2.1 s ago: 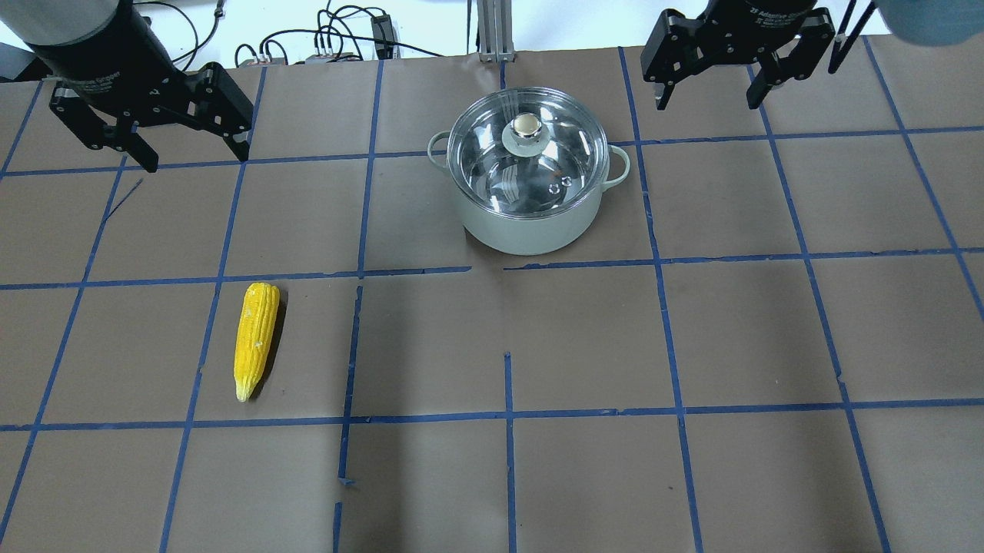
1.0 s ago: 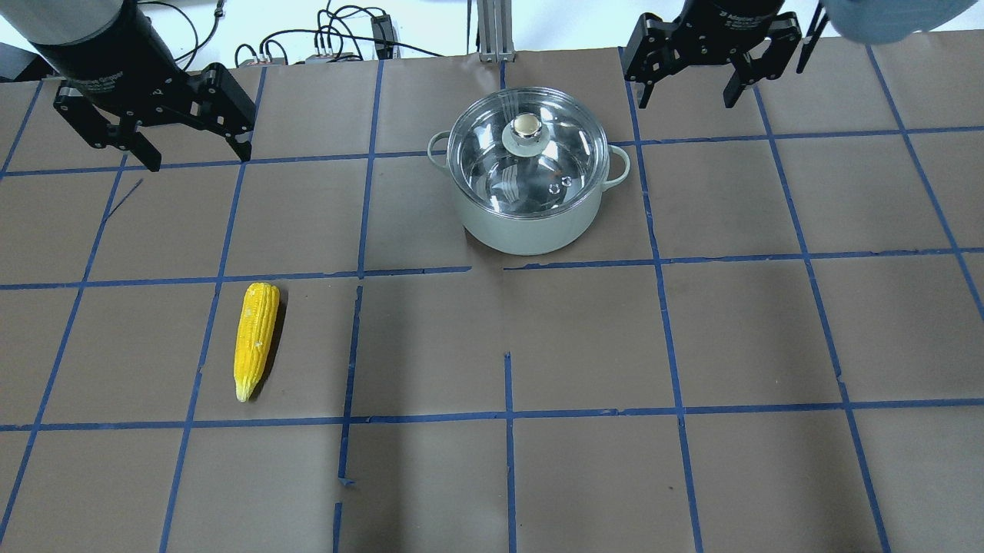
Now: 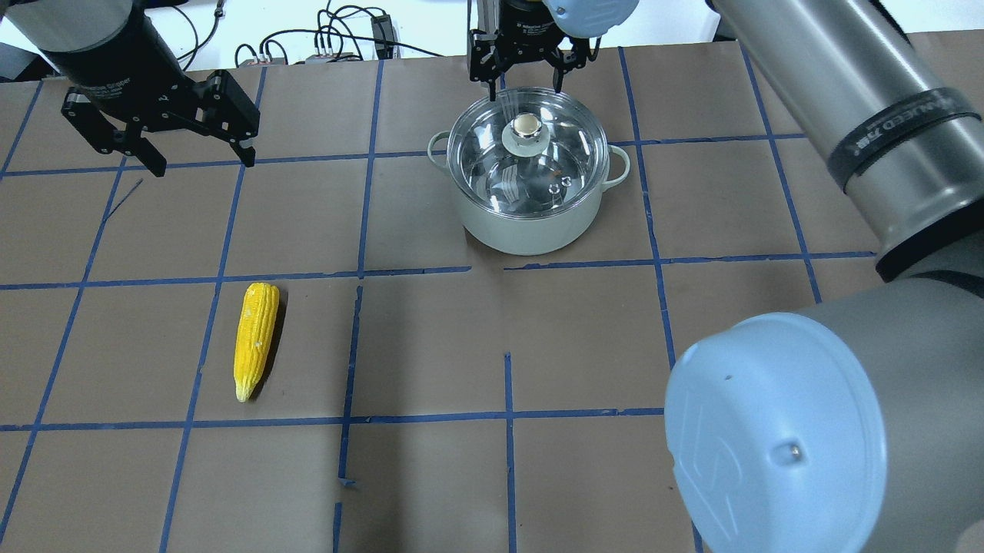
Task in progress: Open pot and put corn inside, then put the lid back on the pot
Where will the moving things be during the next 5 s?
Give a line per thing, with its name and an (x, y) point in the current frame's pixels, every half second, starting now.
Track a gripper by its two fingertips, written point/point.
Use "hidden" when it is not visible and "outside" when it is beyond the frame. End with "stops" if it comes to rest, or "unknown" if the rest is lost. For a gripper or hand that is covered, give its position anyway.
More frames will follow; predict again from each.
glass pot lid: (527, 151) (527, 151) (527, 151) (527, 151) (528, 150) (529, 148) (533, 131) (614, 82) (717, 57) (712, 84) (712, 88)
robot's left gripper: (166, 169)/(249, 160) (167, 170)/(250, 160) (168, 170)/(250, 160) (168, 170)/(250, 161) (168, 171)/(251, 161) (167, 170)/(249, 160) (170, 182)/(250, 177) (178, 231)/(246, 232) (203, 282)/(262, 285) (218, 311)/(272, 314) (235, 317)/(278, 320)
robot's right gripper: (495, 99)/(555, 92) (498, 118)/(553, 110) (501, 133)/(554, 126) (500, 134)/(553, 127) (508, 135)/(546, 130) (511, 130)/(542, 126) (521, 93)/(555, 89) (634, 18)/(671, 12) (706, 32)/(743, 26) (695, 65)/(729, 61) (696, 70)/(729, 66)

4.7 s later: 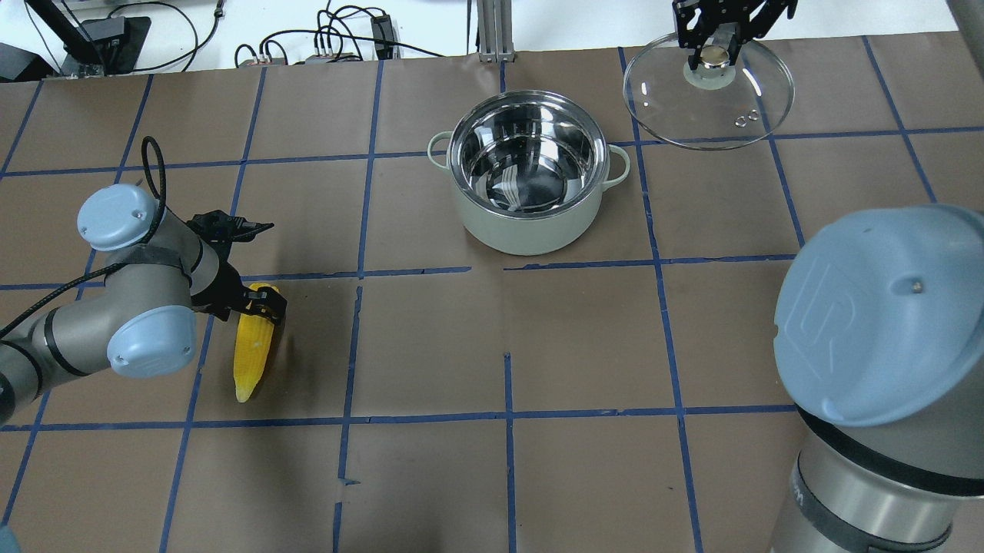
yellow corn cob: (255, 339) (251, 335) (269, 301) (332, 223) (393, 180) (445, 167) (496, 154) (522, 167) stops
robot's left gripper: (225, 313)/(277, 316) (241, 316)/(269, 318) (261, 286)/(279, 286) (319, 197)/(337, 195) (414, 129)/(432, 127) (483, 116)/(501, 114) (494, 125)/(517, 124) (473, 115)/(529, 111) (403, 116)/(463, 113) (271, 149)/(341, 144) (222, 142)/(300, 140)
robot's right gripper: (694, 68)/(727, 64) (700, 69)/(733, 65) (704, 64)/(738, 60) (703, 63)/(737, 60) (704, 64)/(737, 61) (705, 64)/(739, 61) (706, 64)/(739, 61) (706, 62)/(740, 58) (705, 60)/(739, 56) (707, 55)/(741, 51) (708, 52)/(743, 48)

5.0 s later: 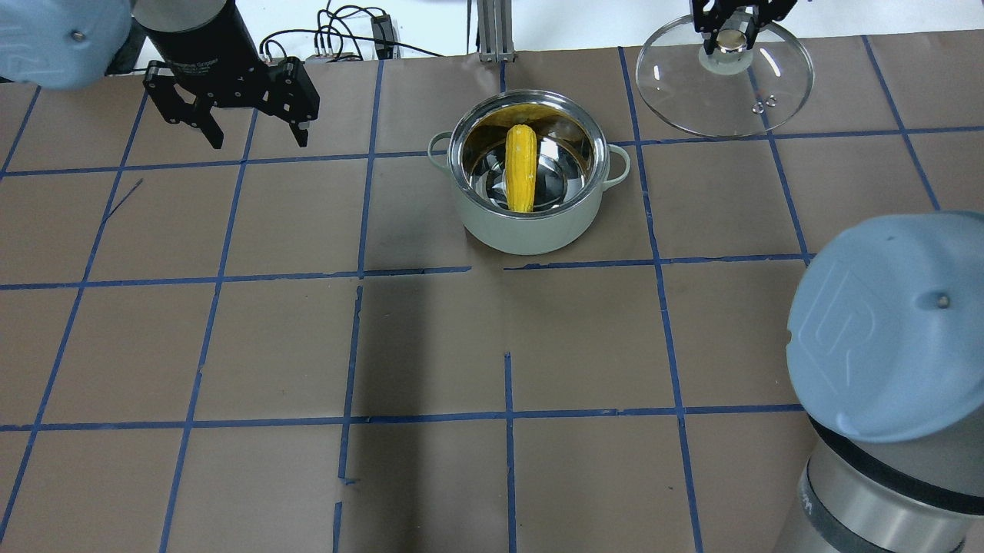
glass pot lid: (724, 74) (665, 76) (598, 96) (541, 115) (535, 120) (532, 127) (533, 130) (531, 133) stops
robot's left gripper: (222, 142)/(301, 140) (220, 140)/(298, 137) (205, 145)/(283, 140) (206, 149)/(284, 144) (209, 151)/(285, 146) (208, 151)/(285, 146) (207, 151)/(284, 145) (206, 151)/(283, 146) (205, 152)/(281, 146) (205, 152)/(281, 147) (207, 160)/(283, 154)
robot's right gripper: (709, 52)/(744, 48) (654, 55)/(688, 49) (552, 82)/(584, 77) (523, 98)/(554, 94) (519, 101)/(550, 98) (517, 107)/(548, 104) (518, 112)/(548, 109) (512, 115)/(544, 113) stops

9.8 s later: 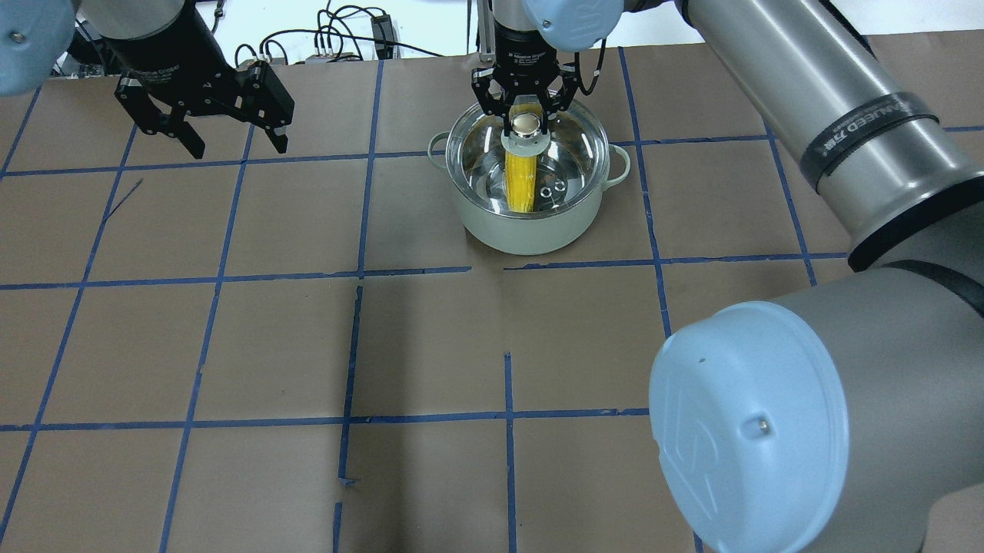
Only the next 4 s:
robot's right gripper: (509, 133)/(541, 132) (509, 132)/(542, 131) (510, 128)/(544, 127) (499, 101)/(557, 100) (507, 89)/(567, 88) (559, 56)/(624, 54) (623, 70)/(696, 66) (669, 117)/(749, 113) (675, 162)/(755, 158)

